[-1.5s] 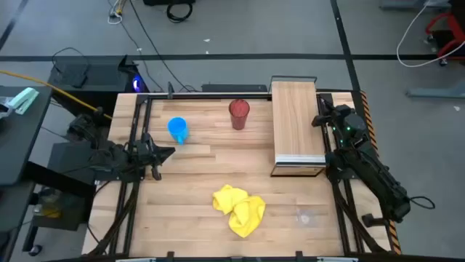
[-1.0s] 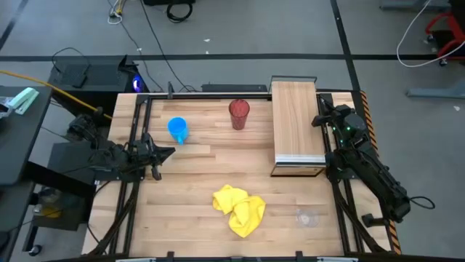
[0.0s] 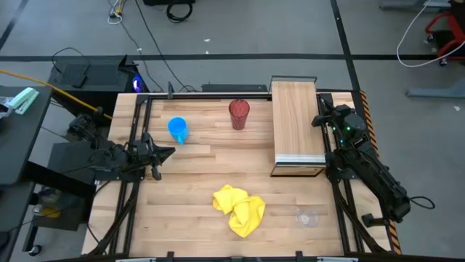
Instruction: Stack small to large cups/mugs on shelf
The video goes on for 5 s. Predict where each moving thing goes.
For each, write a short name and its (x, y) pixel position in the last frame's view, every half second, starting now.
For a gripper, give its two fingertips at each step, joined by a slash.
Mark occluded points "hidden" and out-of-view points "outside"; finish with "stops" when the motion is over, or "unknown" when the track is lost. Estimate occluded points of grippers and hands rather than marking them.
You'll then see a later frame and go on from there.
robot's left gripper: (175, 148)/(175, 150) (174, 147)/(175, 148) (174, 146)/(174, 147) (169, 137)/(169, 137) (168, 132)/(168, 133) stops
robot's right gripper: (323, 103)/(326, 102) (323, 103)/(326, 102) (323, 103)/(326, 102) (323, 103)/(326, 102) (323, 103)/(326, 102) (329, 92)/(331, 92) (356, 82)/(354, 81) (357, 81)/(356, 81) (349, 84)/(346, 82) (369, 120)/(370, 119) (374, 140)/(373, 139)

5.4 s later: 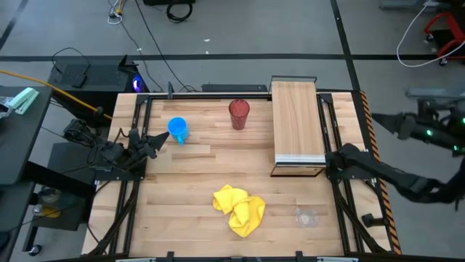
robot's left gripper: (169, 133)/(169, 133) (170, 134)/(170, 134) (170, 134)/(170, 134) (170, 135)/(170, 135) (171, 136)/(171, 136) (171, 136)/(171, 137) (172, 137)/(172, 137) (172, 137)/(172, 138) (173, 139)/(173, 139) stops
robot's right gripper: (367, 112)/(368, 112) (356, 78)/(355, 75) (351, 77)/(348, 74) (362, 95)/(360, 93) (343, 109)/(341, 108) (327, 121)/(325, 120) (339, 139)/(337, 137) (357, 181)/(355, 180) (336, 197)/(334, 196) (322, 209)/(322, 209) (316, 203)/(315, 202)

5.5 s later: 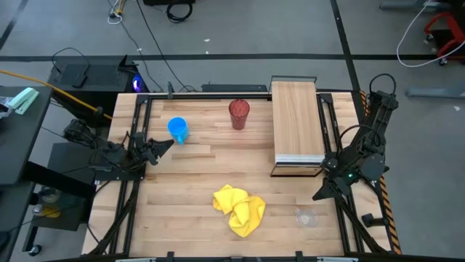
clear plastic mug: (307, 218) (307, 218) (307, 218) (307, 218) (307, 218) (307, 218) (307, 218) (307, 218) (305, 212) (299, 202) (285, 178)
robot's right gripper: (313, 199)/(312, 198) (314, 202)/(314, 202) (319, 208)/(319, 208) (325, 207)/(326, 206) (317, 212)/(318, 210) (314, 213)/(316, 210) (313, 214)/(316, 211) (313, 212)/(314, 211) (311, 207)/(311, 207) (310, 190)/(310, 190) (294, 170)/(294, 170)

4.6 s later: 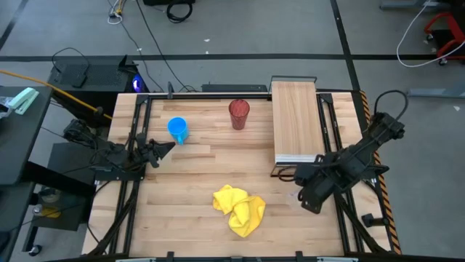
clear plastic mug: (296, 199) (283, 172) (273, 131) (292, 112) (298, 112) (299, 133) (299, 143) stops
robot's right gripper: (307, 188)/(307, 188) (290, 163)/(290, 163) (285, 118)/(285, 118) (304, 103)/(304, 103) (307, 105)/(307, 105) (309, 129)/(309, 129) (310, 132)/(310, 132) (309, 129)/(309, 129) (307, 129)/(307, 129) stops

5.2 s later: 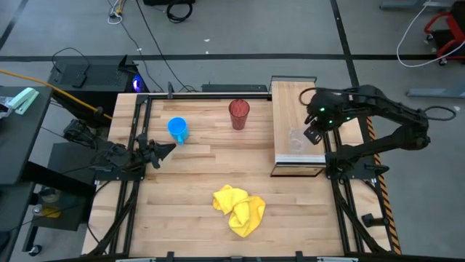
robot's right gripper: (310, 130)/(312, 128) (325, 132)/(325, 132) (316, 150)/(316, 150) (304, 152)/(304, 152) (309, 141)/(309, 141) (310, 127)/(310, 127) (311, 124)/(314, 123) (303, 126)/(308, 124) (301, 127)/(305, 125) (303, 127)/(304, 126) (305, 132)/(305, 132)

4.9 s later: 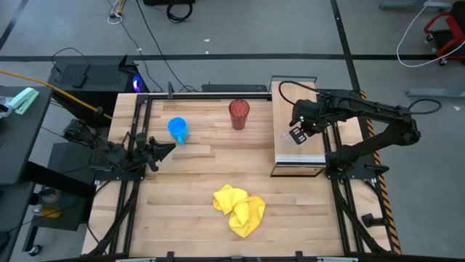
robot's left gripper: (175, 144)/(175, 145) (175, 145)/(175, 145) (176, 145)/(176, 146) (176, 145)/(176, 145) (176, 145)/(176, 146) (173, 140)/(173, 141) (155, 116)/(155, 117) (146, 112)/(147, 112) (162, 117)/(163, 118) (172, 117)/(174, 117) (166, 115)/(170, 116)
robot's right gripper: (305, 131)/(305, 130) (307, 137)/(307, 137) (309, 135)/(309, 135) (308, 135)/(310, 134) (309, 135)/(311, 133) (315, 135)/(317, 134) (315, 131)/(317, 131) (308, 123)/(309, 123) (305, 124)/(306, 123) (307, 127)/(306, 126) (304, 124)/(304, 123)

